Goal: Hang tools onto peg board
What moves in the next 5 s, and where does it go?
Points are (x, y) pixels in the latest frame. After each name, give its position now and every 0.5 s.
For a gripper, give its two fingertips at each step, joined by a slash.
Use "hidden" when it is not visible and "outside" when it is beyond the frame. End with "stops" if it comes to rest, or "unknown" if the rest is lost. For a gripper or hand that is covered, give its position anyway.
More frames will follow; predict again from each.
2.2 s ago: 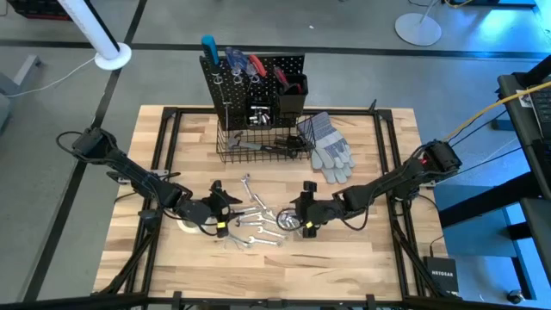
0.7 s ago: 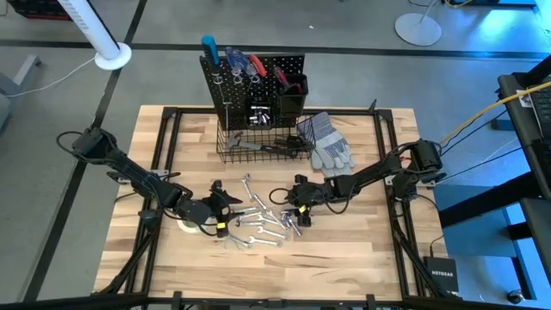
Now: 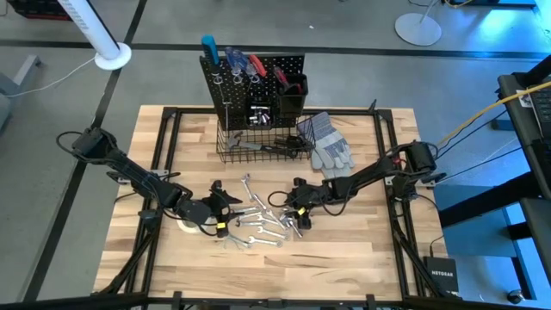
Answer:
short chrome socket: (285, 214) (284, 214) (283, 206) (281, 199) (275, 179) (267, 153) (256, 118) stops
robot's right gripper: (286, 214)/(286, 203) (285, 209)/(285, 200) (286, 203)/(286, 201) (286, 200)/(286, 197) (283, 191)/(283, 188) (266, 153)/(268, 150) (254, 116)/(256, 113) (254, 125)/(261, 114) (278, 203)/(278, 189) (291, 220)/(291, 208) (291, 224)/(290, 212)

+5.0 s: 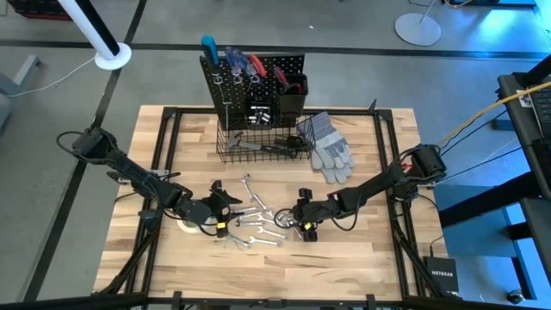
long chrome socket: (295, 229) (294, 226) (293, 226) (293, 225) (293, 225) (294, 223) (296, 218) (287, 202) (266, 164) (262, 116) (257, 111)
robot's right gripper: (291, 224)/(290, 212) (289, 217)/(289, 205) (291, 219)/(292, 209) (293, 227)/(296, 216) (294, 228)/(297, 217) (298, 224)/(300, 217) (301, 220)/(301, 217) (292, 204)/(293, 200) (268, 166)/(270, 162) (258, 123)/(261, 119) (257, 114)/(261, 109)

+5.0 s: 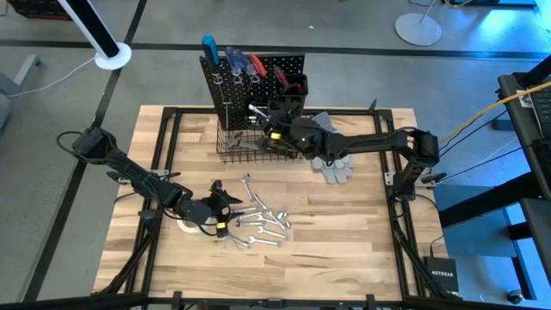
short chrome socket: (281, 216) (281, 216) (281, 216) (281, 216) (280, 216) (278, 217) (276, 213) (270, 198) (259, 161) (261, 120) (264, 116)
robot's right gripper: (257, 114)/(261, 109) (260, 144)/(267, 132) (283, 212)/(282, 199) (282, 221)/(280, 209) (280, 222)/(278, 211) (279, 218)/(278, 210) (279, 211)/(279, 208) (275, 202)/(275, 197) (260, 163)/(262, 158) (263, 117)/(266, 113) (261, 119)/(268, 110)

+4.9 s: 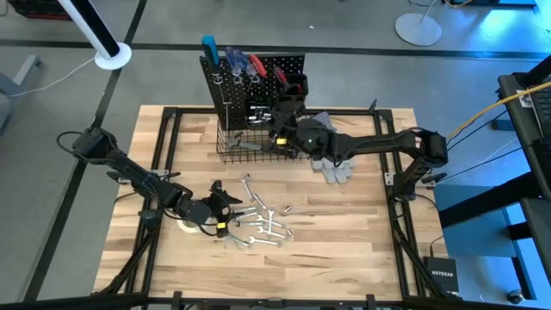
short chrome socket: (287, 209) (287, 209) (287, 209) (287, 209) (286, 209) (285, 209) (284, 209) (282, 206) (258, 177) (255, 136) (257, 117)
robot's right gripper: (262, 117)/(268, 110) (267, 150)/(272, 138) (285, 201)/(284, 189) (290, 206)/(289, 195) (287, 211)/(286, 200) (283, 212)/(283, 201) (285, 209)/(284, 204) (281, 206)/(281, 202) (257, 180)/(258, 176) (251, 131)/(253, 126) (258, 114)/(261, 109)

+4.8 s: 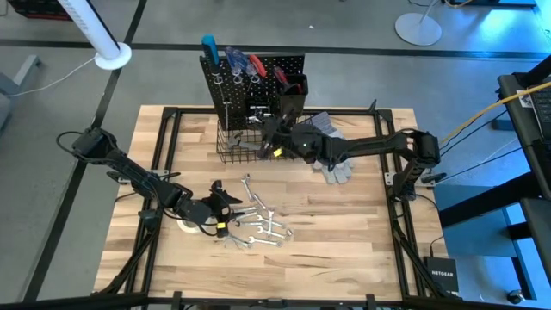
short chrome socket: (289, 232) (289, 232) (289, 232) (289, 232) (289, 232) (289, 233) (289, 234) (288, 234) (287, 232) (282, 206) (277, 174)
robot's right gripper: (254, 120)/(257, 115) (257, 117)/(266, 107) (270, 174)/(273, 158) (284, 235)/(284, 220) (287, 237)/(288, 223) (289, 234)/(291, 221) (289, 228)/(290, 217) (291, 223)/(291, 219) (289, 222)/(290, 219) (285, 218)/(285, 214) (277, 178)/(279, 173)

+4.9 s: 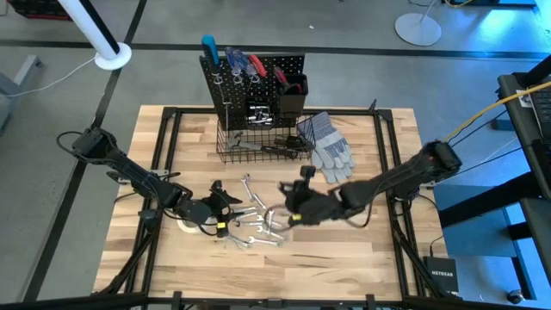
short chrome socket: (279, 185) (269, 128) (262, 112) stops
robot's left gripper: (243, 203)/(244, 213) (243, 202)/(245, 212) (243, 202)/(244, 212) (243, 202)/(244, 212) (243, 202)/(244, 212) (248, 199)/(249, 209) (252, 185)/(253, 196) (260, 192)/(259, 202) (259, 193)/(257, 203) (258, 196)/(257, 199) (259, 198)/(259, 202)
robot's right gripper: (280, 188)/(281, 184) (265, 129)/(267, 126) (261, 117)/(264, 113) (264, 126)/(271, 115) (293, 207)/(293, 192) (296, 221)/(298, 208) (293, 218)/(295, 204) stops

